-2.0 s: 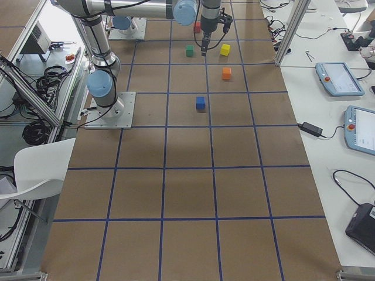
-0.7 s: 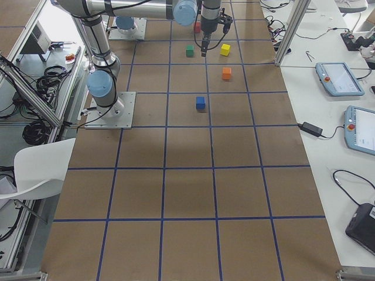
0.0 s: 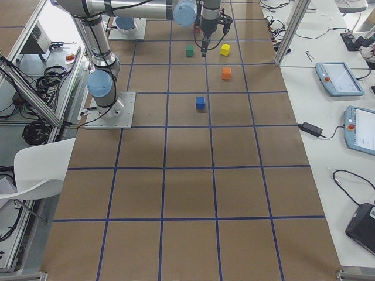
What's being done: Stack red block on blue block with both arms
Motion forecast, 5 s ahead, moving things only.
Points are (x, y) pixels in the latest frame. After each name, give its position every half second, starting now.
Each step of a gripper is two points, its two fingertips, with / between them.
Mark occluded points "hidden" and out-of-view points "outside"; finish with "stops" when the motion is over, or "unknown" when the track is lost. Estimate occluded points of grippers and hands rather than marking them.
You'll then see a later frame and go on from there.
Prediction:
red block: (197, 27) hidden hidden hidden (203, 55) (199, 64) (197, 70) stops
left gripper: (197, 29)/(197, 25) (199, 29)/(199, 25) (201, 29)/(201, 25) (203, 37)/(203, 32) (202, 57)/(203, 52) (199, 66)/(199, 61) (198, 66)/(199, 61) (202, 51)/(202, 46) (204, 33)/(204, 28) (203, 12)/(203, 8) (203, 7)/(203, 3)
right gripper: (203, 57)/(204, 50) (202, 58)/(203, 51) (200, 59)/(201, 52) (199, 59)/(201, 53) (200, 59)/(201, 53) (200, 59)/(201, 53) (200, 59)/(201, 53) (199, 59)/(201, 53) (199, 61)/(200, 55) (200, 65)/(200, 58) (199, 69)/(199, 63)

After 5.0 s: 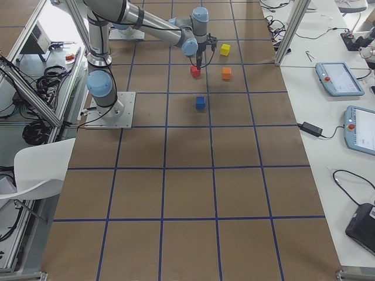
red block: (195, 71) (195, 71) (195, 71) (198, 70) (201, 70) (202, 78) (202, 90) (200, 95) stops
right gripper: (199, 69)/(199, 63) (198, 71)/(197, 65) (196, 73)/(196, 68) (199, 73)/(198, 67) (202, 72)/(201, 67) (204, 81)/(202, 75) (204, 93)/(203, 87) (203, 97)/(202, 91) stops

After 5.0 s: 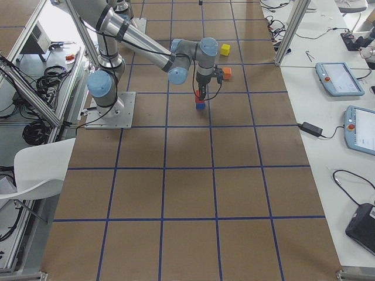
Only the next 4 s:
right gripper: (202, 100)/(200, 93) (202, 100)/(200, 93) (202, 99)/(201, 93) (205, 98)/(204, 91) (208, 97)/(207, 90) (210, 72)/(210, 66) (207, 55)/(207, 48) (204, 52)/(205, 46) (203, 52)/(203, 46)

